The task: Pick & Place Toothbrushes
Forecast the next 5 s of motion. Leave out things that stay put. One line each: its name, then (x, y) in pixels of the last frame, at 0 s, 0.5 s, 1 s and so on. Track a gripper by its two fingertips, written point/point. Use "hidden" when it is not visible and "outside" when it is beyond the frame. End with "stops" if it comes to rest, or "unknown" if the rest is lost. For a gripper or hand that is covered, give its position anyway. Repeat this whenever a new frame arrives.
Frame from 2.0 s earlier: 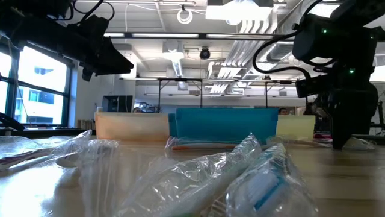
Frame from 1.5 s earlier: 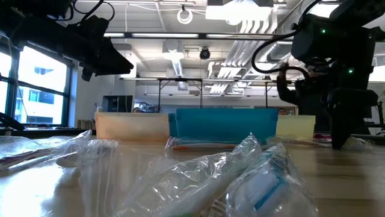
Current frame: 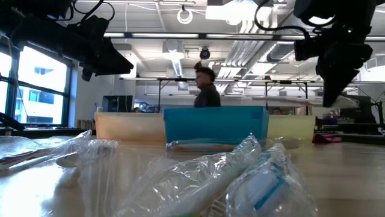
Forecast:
wrapped pinkish toothbrush: (306, 101) (264, 69) (236, 55) (224, 57) (217, 74) (214, 90) hidden hidden hidden hidden hidden
robot's right gripper: (327, 107)/(327, 107) (284, 84)/(284, 84) (244, 57)/(244, 57) (235, 67)/(235, 68) (233, 91)/(233, 91) (235, 107)/(237, 108) (234, 90)/(236, 96) (248, 83)/(248, 83) (273, 122)/(273, 122) (270, 128)/(270, 128) (259, 121)/(259, 121)

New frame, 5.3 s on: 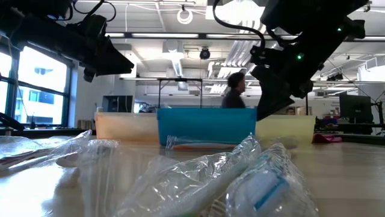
robot's left gripper: (132, 71)/(134, 66) (131, 71)/(134, 67) (131, 73)/(133, 68) (131, 73)/(133, 69) (129, 77)/(131, 72) stops
robot's right gripper: (256, 119)/(256, 119) (250, 116)/(250, 116) (266, 96)/(266, 96) (266, 67)/(266, 67) (267, 62)/(267, 62) (257, 44)/(257, 44) (278, 98)/(278, 98) (279, 104)/(277, 105) (280, 113)/(276, 115) (276, 118)/(272, 120) (275, 118)/(272, 120)

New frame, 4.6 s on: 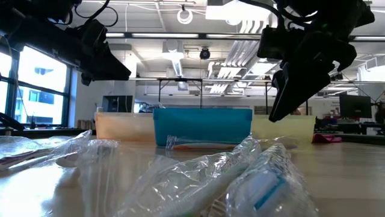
wrapped orange toothbrush: (230, 145) (230, 145) (230, 145) (230, 145) (233, 145) (242, 144) (238, 102) (213, 38) (201, 55) (194, 92) (198, 104)
robot's right gripper: (275, 118)/(272, 120) (275, 118)/(272, 120) (275, 118)/(272, 120) (276, 140)/(272, 139) (278, 155)/(274, 153) (279, 153)/(279, 153) (274, 109)/(274, 109) (236, 48)/(236, 48) (209, 63)/(209, 63) (209, 104)/(209, 104) (220, 117)/(220, 117)

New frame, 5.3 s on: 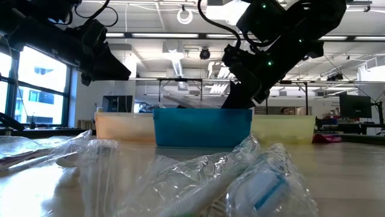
robot's right gripper: (219, 117)/(219, 117) (215, 112)/(219, 113) (211, 71)/(213, 74) (221, 69)/(221, 71) (325, 86)/(325, 86) outside outside outside outside outside outside

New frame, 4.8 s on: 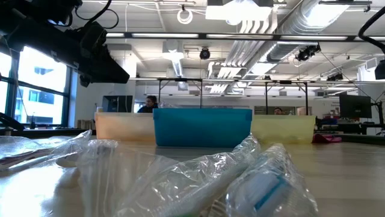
wrapped purple toothbrush: hidden hidden hidden hidden (367, 141) (323, 106) (283, 92) (264, 90) (263, 105) (265, 119) hidden
robot's right gripper: outside outside outside outside outside (336, 104)/(336, 104) (291, 91)/(291, 91) (265, 89)/(265, 89) (269, 106)/(269, 106) (274, 123)/(274, 123) (270, 124)/(276, 123)

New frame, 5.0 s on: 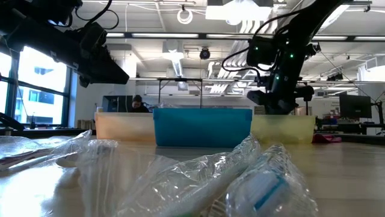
wrapped blue toothbrush: (271, 184) (271, 184) (271, 184) (271, 184) (271, 184) (271, 184) (271, 184) (271, 184) (271, 184) (258, 174) (215, 154)
wrapped green toothbrush: (199, 186) (199, 186) (199, 186) (199, 186) (199, 186) (199, 186) (199, 186) (199, 186) (199, 186) (188, 184) (129, 155)
robot's right gripper: (270, 124)/(276, 123) (265, 107)/(269, 107) (256, 76)/(259, 78) (225, 16)/(225, 21) outside/(223, 4) (236, 15)/(227, 25) (258, 50)/(242, 57) (295, 115)/(268, 117) (286, 136)/(262, 135) (297, 169)/(274, 164) (288, 164)/(286, 164)

